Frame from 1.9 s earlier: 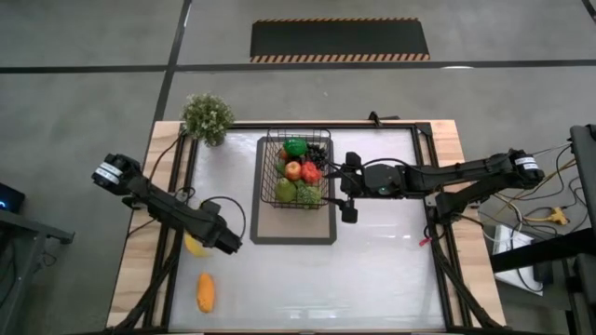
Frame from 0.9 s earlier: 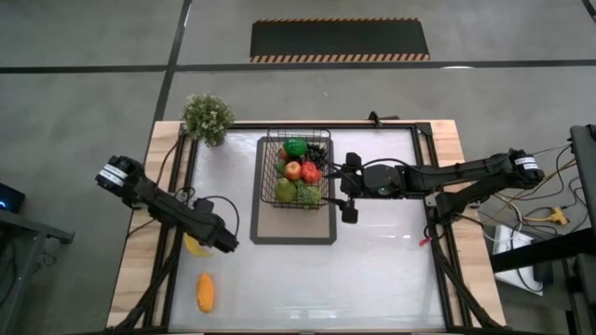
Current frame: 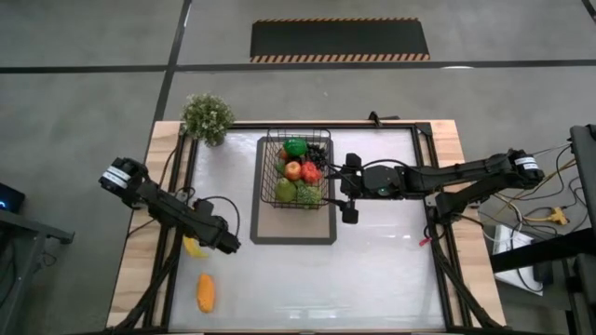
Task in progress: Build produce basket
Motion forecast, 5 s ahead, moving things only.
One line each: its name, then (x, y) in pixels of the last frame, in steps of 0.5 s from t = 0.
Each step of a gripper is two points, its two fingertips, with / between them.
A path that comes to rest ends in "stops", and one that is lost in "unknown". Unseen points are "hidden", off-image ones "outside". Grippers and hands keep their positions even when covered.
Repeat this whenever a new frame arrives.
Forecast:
yellow banana: (193, 232) (194, 233) (206, 239) (210, 242) (211, 242) (226, 243) (253, 215) (273, 199) (279, 200) (281, 202) (292, 187)
robot's left gripper: (185, 226)/(186, 226) (188, 227)/(188, 227) (203, 231)/(204, 232) (205, 232)/(215, 238) (206, 231)/(215, 236) (215, 223)/(220, 226) (254, 196)/(259, 202) (268, 187)/(273, 192) (275, 191)/(279, 195) (277, 191)/(281, 196) (274, 187)/(283, 203)
robot's right gripper: (322, 198)/(323, 179) (323, 199)/(324, 180) (323, 199)/(324, 180) (324, 200)/(325, 181) (324, 200)/(325, 182) (324, 200)/(326, 182) (319, 222)/(317, 202) (298, 236)/(299, 217) (289, 243)/(289, 226) (289, 235)/(289, 234) (294, 229)/(294, 228)

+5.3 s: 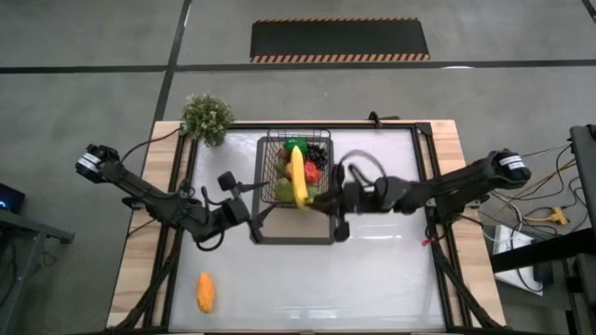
yellow banana: (299, 178) (296, 185) (292, 192) (292, 192) (294, 188) (297, 187) stops
robot's left gripper: (270, 183)/(279, 201) (263, 176)/(272, 192) (252, 166)/(262, 182) (250, 165)/(261, 181) (251, 167)/(261, 184) (269, 214)/(271, 231) (246, 263)/(256, 270) (203, 288)/(218, 295) (197, 292)/(215, 298) (197, 286)/(215, 291) (200, 288)/(212, 291)
robot's right gripper: (305, 203)/(305, 202) (301, 177)/(301, 177) (291, 183)/(291, 183) (291, 183)/(292, 182) (291, 179)/(294, 177) (316, 201)/(316, 190) (328, 227)/(325, 213) (328, 228)/(324, 214) (330, 230)/(326, 216) stops

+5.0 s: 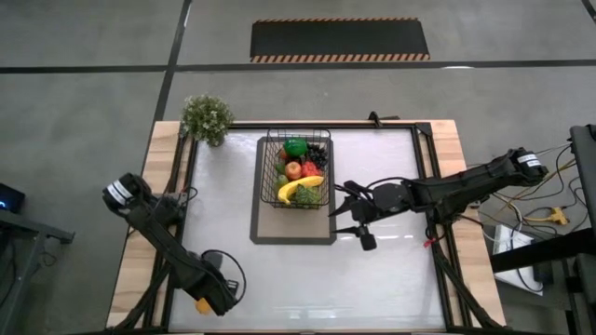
orange papaya: (208, 295) (266, 235) (285, 172) (283, 149) (283, 150) (282, 151) (281, 153) (278, 157) (279, 158) stops
robot's left gripper: (200, 288)/(212, 291) (274, 236)/(279, 247) (285, 156)/(291, 166) (280, 141)/(288, 148) (279, 141)/(288, 149) (280, 142)/(289, 150) (279, 144)/(288, 152) (275, 142)/(289, 153) (278, 147)/(289, 159) (282, 148)/(283, 149) (279, 148)/(280, 149)
robot's right gripper: (332, 232)/(328, 218) (342, 229)/(338, 215) (352, 231)/(348, 217) stops

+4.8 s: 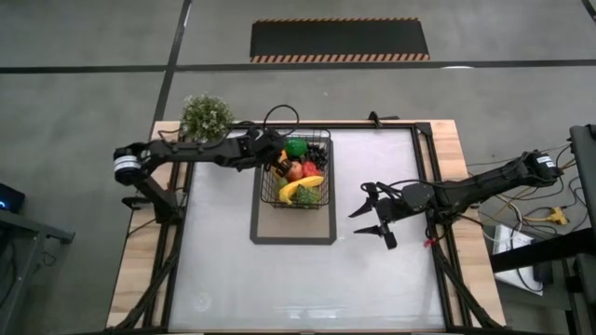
robot's left gripper: (279, 149)/(279, 149) (281, 146)/(282, 147) (274, 214)/(274, 215) (243, 198)/(243, 198) (235, 196)/(235, 197) (231, 195)/(231, 196) (234, 197)/(234, 198) (237, 200)/(237, 201) (239, 202)/(240, 203) stops
robot's right gripper: (353, 232)/(349, 218) (354, 232)/(349, 219) (356, 219)/(354, 206) (358, 195)/(358, 182) (366, 193)/(366, 180) (382, 195)/(382, 181) (389, 197)/(389, 183) (386, 198)/(386, 184) stops

